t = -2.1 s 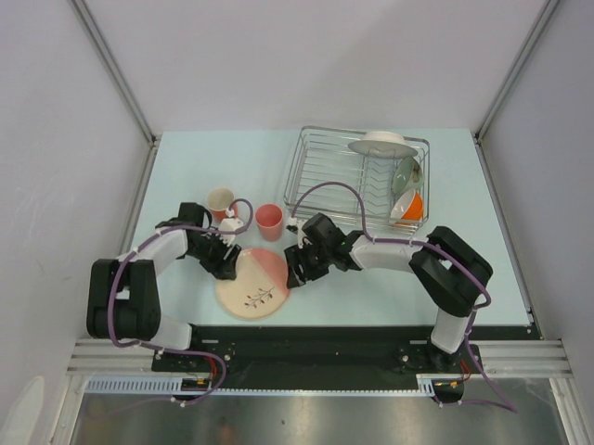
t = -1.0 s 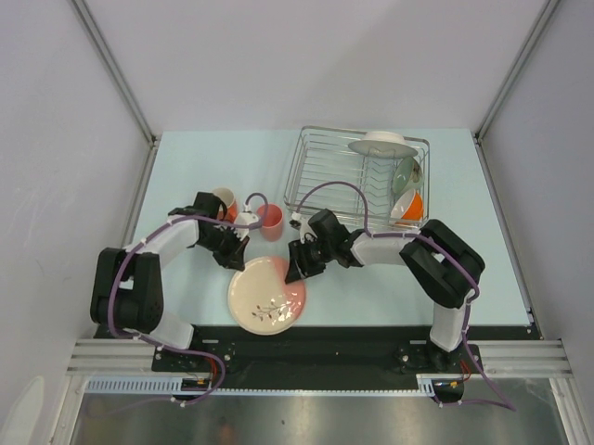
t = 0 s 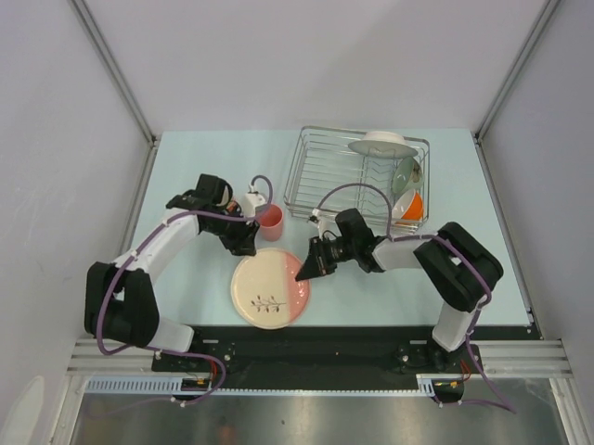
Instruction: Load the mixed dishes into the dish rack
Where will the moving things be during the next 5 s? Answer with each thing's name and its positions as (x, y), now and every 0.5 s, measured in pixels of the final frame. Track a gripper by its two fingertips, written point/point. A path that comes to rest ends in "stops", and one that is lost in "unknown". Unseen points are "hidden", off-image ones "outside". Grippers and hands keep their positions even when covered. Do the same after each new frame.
cream and pink plate with twig pattern: (270, 288) (292, 252) (339, 188) (371, 172) (370, 176) (371, 175) (375, 180) (377, 190) (376, 190) stops
robot's left gripper: (249, 245)/(255, 253) (236, 195)/(253, 216) (238, 193)/(256, 211) (238, 199)/(256, 216) (239, 199)/(256, 216) (239, 203)/(256, 220) stops
robot's right gripper: (297, 278)/(298, 277) (321, 247)/(322, 245) (372, 180)/(374, 177) (386, 173)/(388, 171) (382, 174)/(383, 172) (385, 172)/(386, 169) (387, 171)/(388, 169) (390, 188)/(391, 185) (387, 194)/(387, 191) (382, 185)/(383, 182) (397, 183)/(407, 172)

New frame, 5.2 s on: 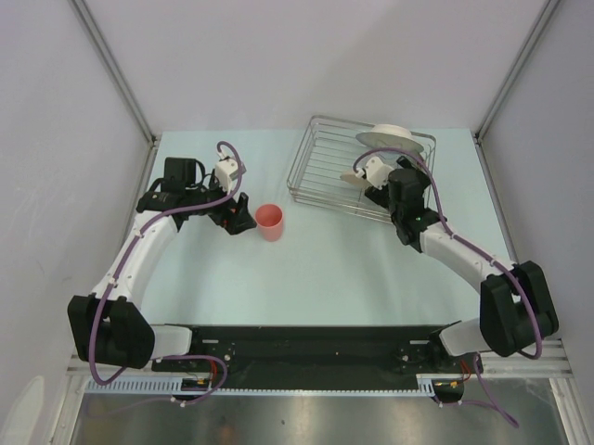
orange mug: (225, 209) (225, 209) (225, 209) (225, 209) (225, 209) (225, 209) (223, 208) (217, 196) (231, 176) (260, 177) (271, 185)
robot's left gripper: (238, 206)/(256, 223) (238, 206)/(256, 223) (230, 202)/(250, 216) (211, 200)/(233, 209) (221, 194)/(242, 203) (223, 196)/(243, 204) (233, 204)/(240, 207) (226, 205)/(228, 206) (238, 170)/(240, 171) (255, 168)/(255, 167) (269, 177)/(268, 176)
robot's right gripper: (395, 191)/(418, 170) (382, 177)/(412, 157) (310, 194)/(341, 178) (313, 201)/(338, 189) (314, 205)/(337, 194) (318, 208)/(340, 197) (324, 207)/(345, 197) (321, 209)/(344, 199) (303, 218)/(324, 206) (288, 213)/(295, 208) (279, 204)/(279, 202)

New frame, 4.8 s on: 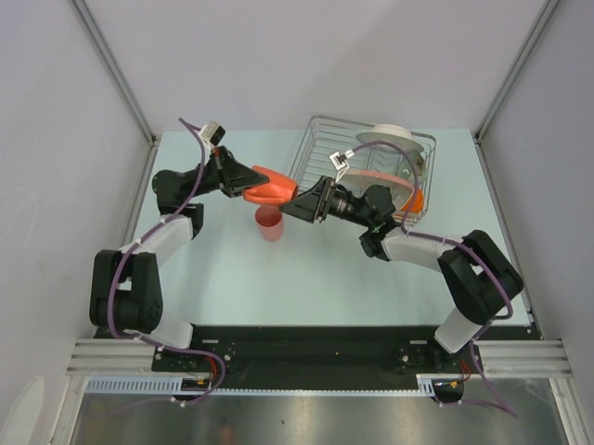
orange mug: (271, 186) (271, 183) (269, 186) (266, 188) (271, 190) (273, 189) (276, 187) (302, 168) (312, 151) (319, 146) (325, 144)
robot's left gripper: (270, 178)/(269, 177) (269, 176)/(268, 175) (264, 179)/(263, 178) (263, 179)/(262, 178) (271, 184)/(271, 184) (275, 187)/(274, 187) (276, 184)/(275, 184) (279, 183)/(272, 180) (271, 172)/(273, 173) (255, 170)/(270, 171) (277, 153)/(294, 157)
robot's right gripper: (279, 206)/(282, 202) (279, 202)/(278, 203) (297, 190)/(292, 193) (292, 196)/(288, 200) (281, 197)/(277, 198) (268, 199)/(264, 200) (271, 194)/(267, 195) (295, 176)/(294, 173) (305, 160)/(321, 154) (311, 149)/(335, 144) (319, 147)/(344, 142)

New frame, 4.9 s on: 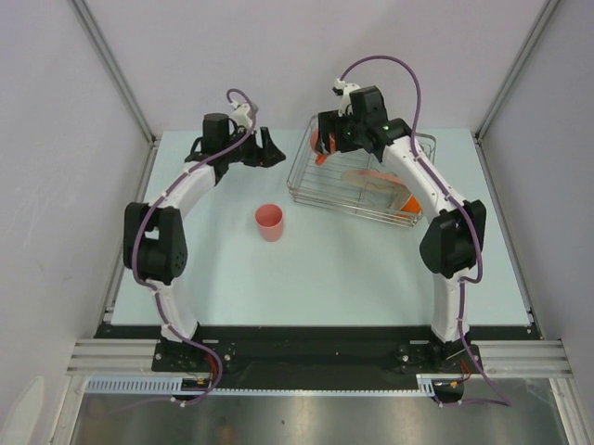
cream and pink plate with twig pattern: (377, 183) (378, 183) (380, 185) (381, 196) (383, 203) stops
orange mug: (324, 144) (328, 144) (334, 147) (337, 152) (328, 166) (323, 181) (316, 179) stops
wire dish rack: (361, 171) (362, 171) (364, 173) (363, 184) (365, 191) stops
orange and white bowl: (408, 199) (408, 199) (410, 201) (412, 209) (416, 211) (418, 211) hidden (418, 211) stops
robot's left gripper: (268, 154)/(285, 157) (286, 164)/(303, 169) (295, 180)/(306, 186) (292, 202)/(302, 208) (293, 211)/(311, 229) (274, 191)/(294, 208) (249, 190)/(271, 206) (243, 198)/(265, 213) (243, 198)/(265, 213) (243, 199)/(265, 214) (243, 205)/(263, 219)
robot's right gripper: (318, 148)/(342, 143) (323, 149)/(348, 145) (328, 150)/(353, 147) (333, 155)/(358, 152) (316, 167)/(341, 162) (316, 185)/(339, 179) (308, 182)/(331, 175) (309, 188)/(332, 180) (309, 185)/(331, 176) (309, 186)/(334, 176) (306, 185)/(335, 172)

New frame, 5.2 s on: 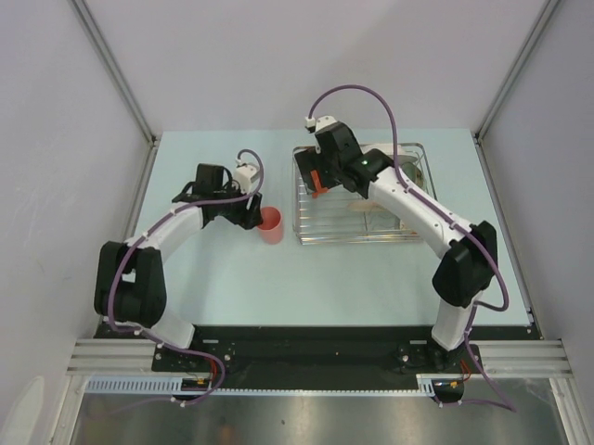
pink cup: (270, 224) (266, 228) (259, 206) (268, 200) (269, 195) (271, 198) (296, 185) (311, 209) (315, 206) (315, 214) (318, 214)
robot's left gripper: (248, 212)/(262, 221) (263, 220)/(263, 220) (252, 196)/(252, 196) (266, 188)/(266, 188) (267, 185)/(267, 185) (266, 191)/(266, 191) (246, 199)/(256, 204) (227, 199)/(246, 207) (227, 203)/(246, 211) (226, 206)/(245, 215) (226, 208)/(245, 216)
robot's right gripper: (309, 183)/(340, 171) (315, 200)/(345, 189) (296, 197)/(316, 196) (276, 207)/(284, 209) (273, 204)/(277, 210) (274, 207)/(275, 212) (307, 188)/(314, 189) (320, 218)/(338, 212) (318, 206)/(337, 198) (315, 216)/(333, 206) (313, 216)/(331, 206)

